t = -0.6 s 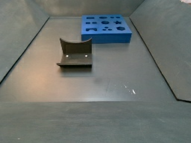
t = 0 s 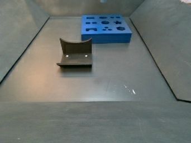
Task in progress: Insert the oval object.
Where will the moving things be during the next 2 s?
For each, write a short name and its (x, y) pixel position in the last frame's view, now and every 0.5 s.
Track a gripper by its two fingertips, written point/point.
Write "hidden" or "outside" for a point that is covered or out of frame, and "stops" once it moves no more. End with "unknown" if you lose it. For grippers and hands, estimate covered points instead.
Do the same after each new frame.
light blue oval peg: (104, 0) (105, 4) (105, 7) (105, 8) (104, 9)
robot gripper: outside outside (107, 5)/(103, 3) (105, 6)/(105, 4) (104, 8)/(106, 5)

